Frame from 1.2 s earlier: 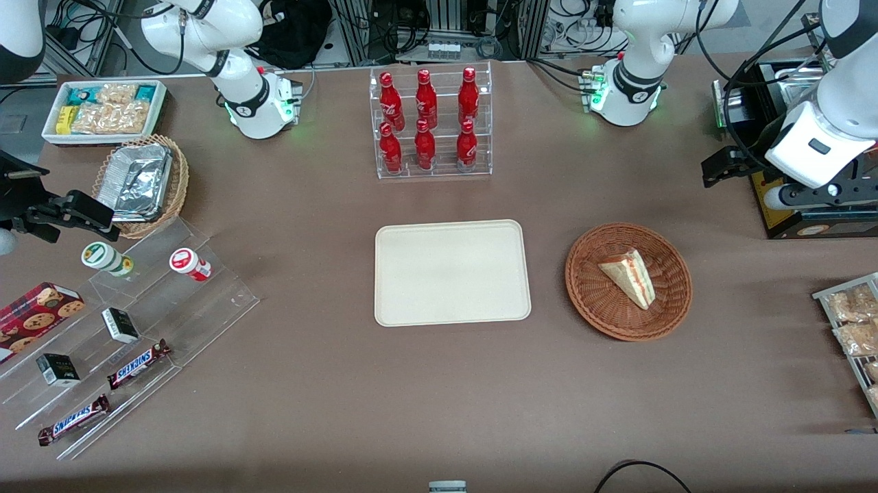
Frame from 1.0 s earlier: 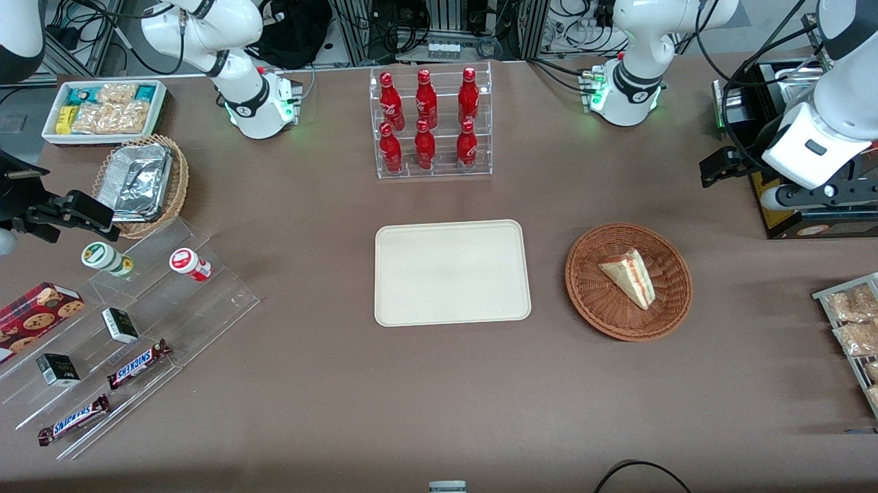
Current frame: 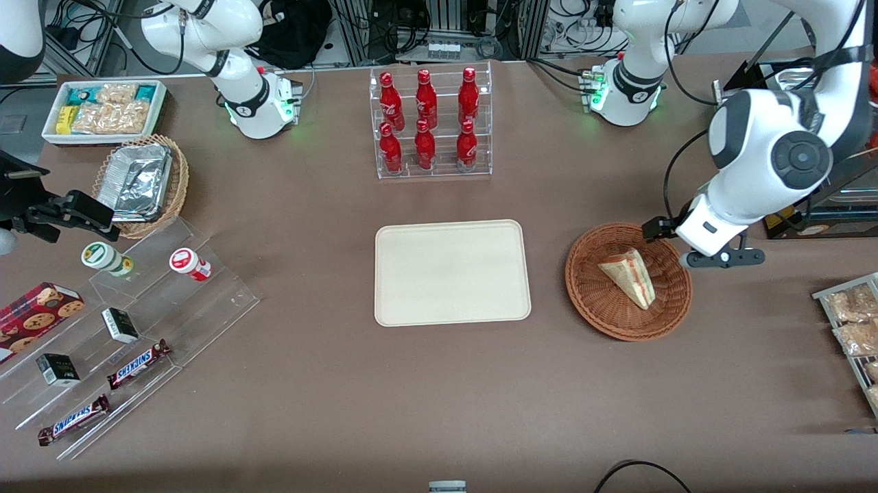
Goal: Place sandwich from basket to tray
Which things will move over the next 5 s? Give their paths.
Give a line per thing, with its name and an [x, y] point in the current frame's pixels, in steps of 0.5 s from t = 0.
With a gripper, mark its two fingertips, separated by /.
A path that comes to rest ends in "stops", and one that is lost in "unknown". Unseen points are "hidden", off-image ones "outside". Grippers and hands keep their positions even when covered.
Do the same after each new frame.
triangular sandwich: [630, 277] [630, 277] [630, 277] [632, 280] [631, 280] [623, 276] [607, 273] [542, 275] [486, 273] [454, 273] [446, 274]
gripper: [650, 239]/[693, 237] [629, 251]/[667, 243] [618, 265]/[647, 246] [616, 272]/[640, 250] [620, 270]/[632, 258] [629, 266]/[633, 262] [605, 255]/[610, 253] [540, 255]/[546, 254] [476, 251]/[482, 250] [446, 254]/[451, 253] [435, 258]/[451, 254]

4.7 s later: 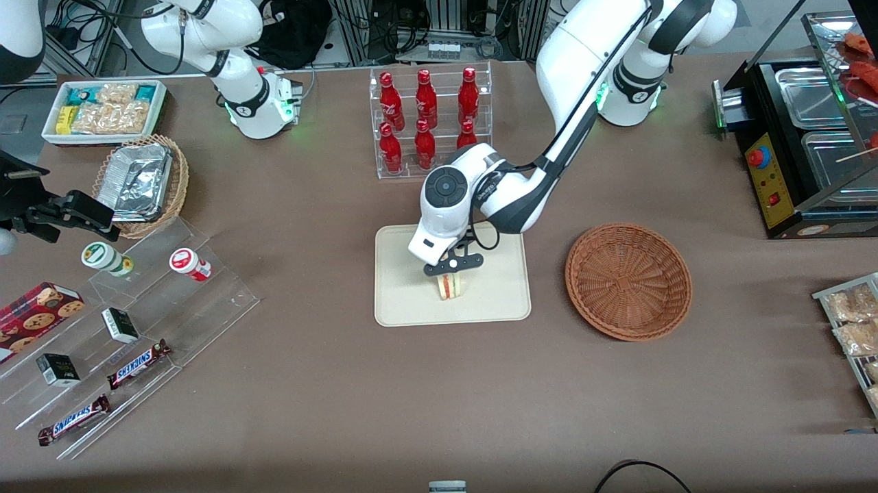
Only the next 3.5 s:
gripper: [442, 254]/[448, 252] [432, 259]/[459, 253] [467, 261]/[507, 249] [546, 278]/[586, 263] [598, 260]/[641, 247] [640, 234]/[687, 226] [658, 206]/[707, 201] [705, 178]/[756, 175]

